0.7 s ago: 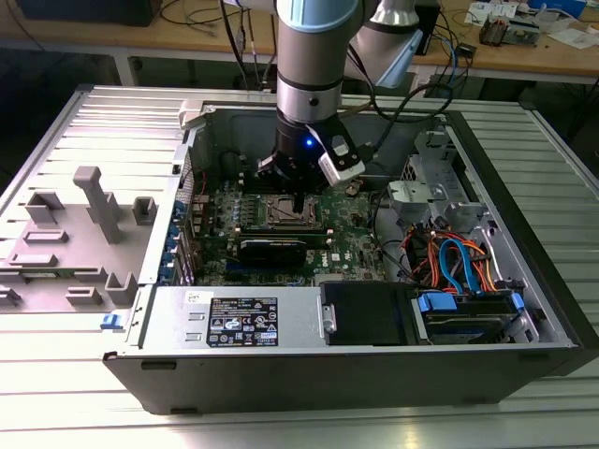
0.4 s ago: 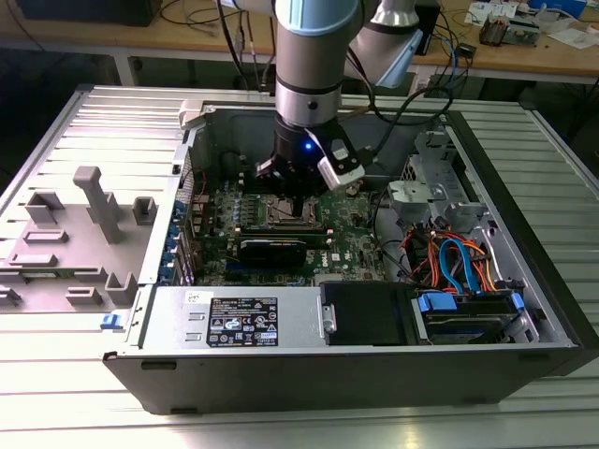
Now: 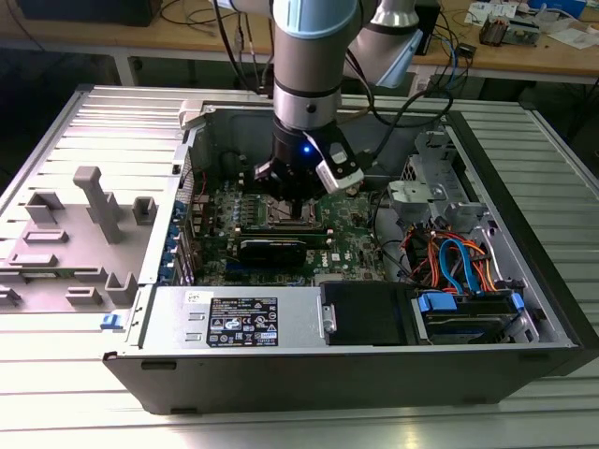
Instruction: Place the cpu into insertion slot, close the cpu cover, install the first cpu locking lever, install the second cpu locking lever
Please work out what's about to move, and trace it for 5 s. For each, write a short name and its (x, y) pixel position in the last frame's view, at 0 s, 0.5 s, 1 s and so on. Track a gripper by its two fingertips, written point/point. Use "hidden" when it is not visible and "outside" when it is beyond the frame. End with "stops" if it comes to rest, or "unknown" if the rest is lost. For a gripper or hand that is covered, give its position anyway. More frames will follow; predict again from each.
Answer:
gripper: (296, 215)/(296, 215) (291, 216)/(291, 216) (291, 215)/(290, 215) (288, 216)/(288, 216) (283, 216)/(283, 216) (271, 225)/(271, 225) stops

